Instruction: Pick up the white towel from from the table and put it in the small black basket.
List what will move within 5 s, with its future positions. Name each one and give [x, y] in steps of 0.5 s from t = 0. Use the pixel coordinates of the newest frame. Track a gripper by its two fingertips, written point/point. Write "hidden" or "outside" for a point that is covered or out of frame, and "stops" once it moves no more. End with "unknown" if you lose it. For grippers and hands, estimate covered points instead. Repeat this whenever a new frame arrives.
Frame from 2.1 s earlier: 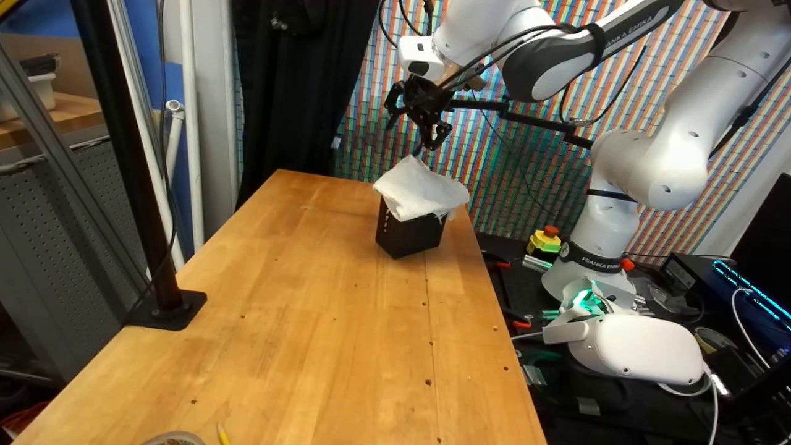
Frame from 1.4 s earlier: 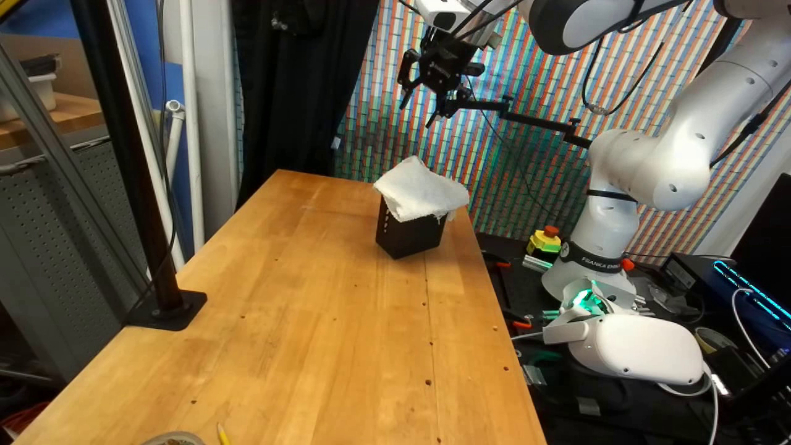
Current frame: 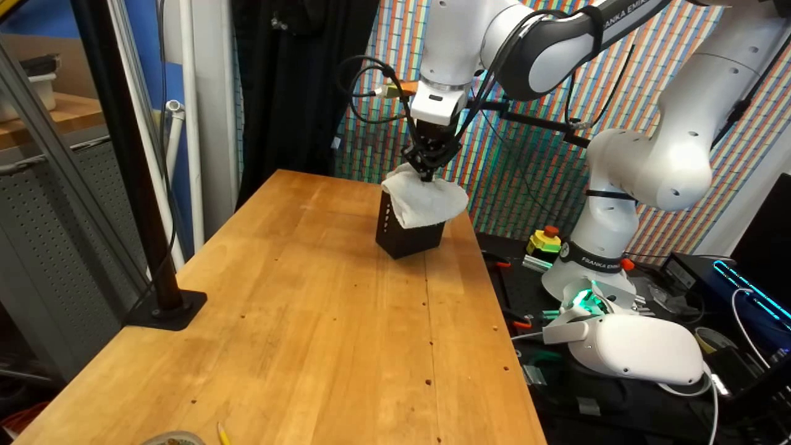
white towel: [423, 198] [430, 200] [428, 200] [428, 201] [433, 207] [432, 216] [418, 212] [407, 203] [415, 203] [421, 209] [421, 209]
small black basket: [410, 222] [414, 222] [414, 220] [415, 218] [422, 224] [421, 234] [405, 229] [394, 218] [405, 219] [413, 227] [413, 227]
gripper: [424, 182]/[425, 182] [430, 195]/[431, 194] [428, 202]/[429, 202] [427, 214]/[428, 214] [433, 223]/[434, 222] [438, 239]/[439, 238] [418, 240]/[420, 239] [404, 216]/[406, 216] [422, 206]/[424, 206] [426, 200]/[428, 199] [433, 158]/[435, 158]

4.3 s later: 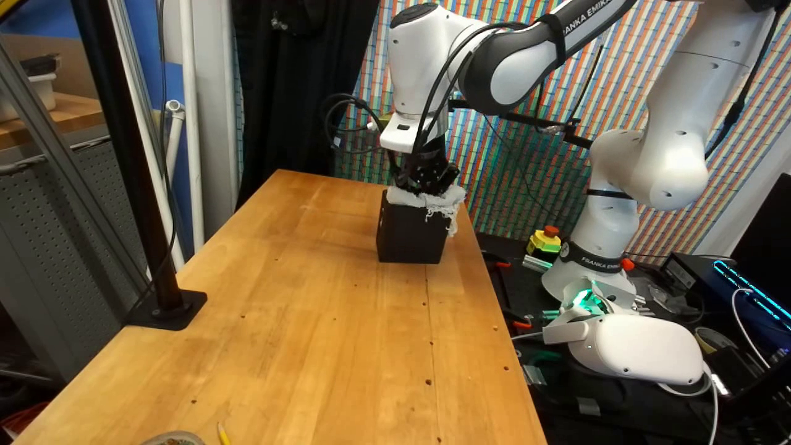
white towel: [421, 209] [421, 209] [421, 209] [421, 209] [421, 209] [421, 209] [419, 210] [418, 212] [418, 214] [421, 219] [426, 226]
gripper: [428, 208]/[430, 208] [425, 167]/[427, 167] [461, 166]/[463, 166] [477, 189]/[479, 190] [453, 198]/[455, 199] [439, 191]/[441, 192] [439, 194]/[440, 195] [429, 195]/[431, 196] [413, 206]/[415, 207] [414, 213]/[416, 213] [419, 217]/[421, 217]

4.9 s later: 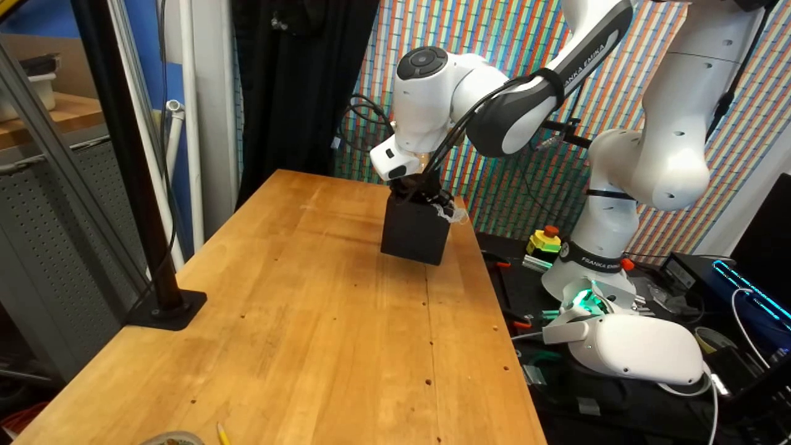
white towel: [423, 222] [434, 237] [439, 245] stops
small black basket: [417, 227] [425, 241] [430, 249] stops
gripper: [418, 216]/[420, 216] [427, 227]/[429, 227] [433, 234]/[434, 235] [421, 199]/[423, 200] [471, 191]/[473, 191] [523, 218]/[525, 218] [527, 241]/[529, 241] [507, 236]/[510, 237] [488, 244]/[499, 247] [469, 246]/[484, 251] [470, 247]/[471, 247]

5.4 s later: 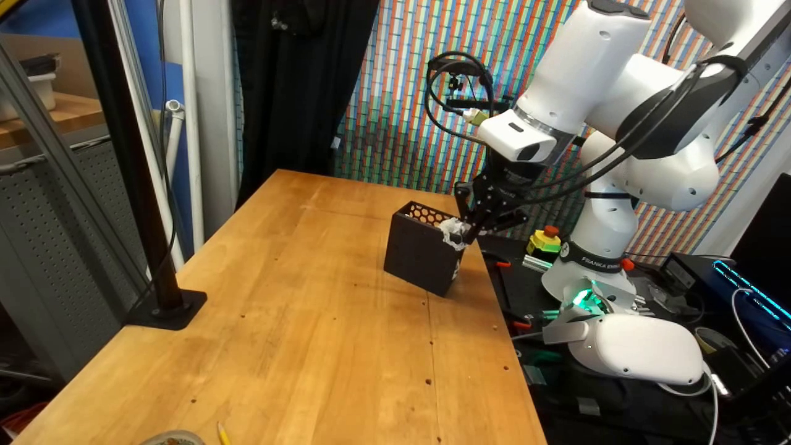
white towel: [435, 244] [434, 241] [434, 241] [434, 241] [434, 243] [432, 246] [423, 250] [417, 250] [411, 248] stops
small black basket: [426, 248] [426, 248] [426, 248] [426, 248] [426, 248] [426, 248] [419, 247] [413, 245] [406, 242] stops
gripper: [464, 240]/[466, 241] [437, 198]/[439, 200] [429, 195]/[431, 197] [435, 204]/[437, 206] [443, 218]/[445, 219] [444, 234]/[446, 235] [435, 239]/[438, 240] [429, 238]/[431, 239] [417, 232]/[419, 233] [412, 223]/[414, 223] [411, 222]/[413, 223]

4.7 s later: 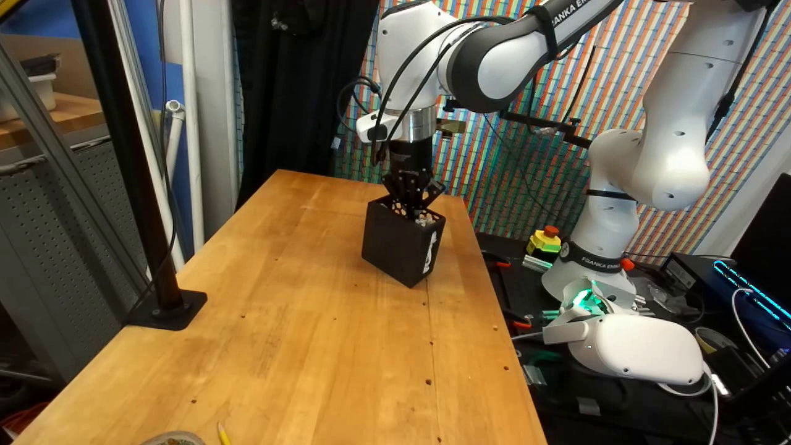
gripper: [412, 221]/[414, 222] [407, 224]/[409, 225] [403, 235]/[405, 236] [401, 237]/[403, 238] [402, 240]/[404, 241] [402, 240]/[404, 241] [405, 231]/[407, 232] [410, 194]/[412, 196] [416, 145]/[418, 147] [427, 143]/[437, 150] [427, 140]/[442, 152]

